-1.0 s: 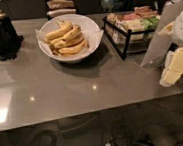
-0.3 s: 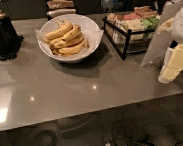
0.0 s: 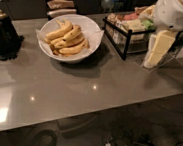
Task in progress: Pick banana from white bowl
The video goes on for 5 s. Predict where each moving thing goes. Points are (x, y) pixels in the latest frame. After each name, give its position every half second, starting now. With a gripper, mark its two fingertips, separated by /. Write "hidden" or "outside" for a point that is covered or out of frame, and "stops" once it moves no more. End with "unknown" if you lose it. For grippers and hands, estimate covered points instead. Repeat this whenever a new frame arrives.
robot gripper: (147, 66)/(139, 18) (122, 47)/(108, 5) (105, 34)/(90, 0) (107, 41)/(93, 1) (103, 40)/(89, 5) (96, 39)/(85, 9) (88, 38)/(78, 11) (80, 37)/(72, 14) (74, 42)/(65, 21) (70, 44)/(63, 28) (65, 45)/(62, 36)

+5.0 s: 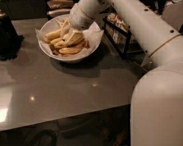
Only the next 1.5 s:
spotted yellow banana: (72, 33) (74, 33) (82, 29) (87, 25)
robot gripper: (65, 45)/(62, 36) (68, 43)/(65, 36) (78, 34)/(75, 29) (85, 26)/(81, 22)

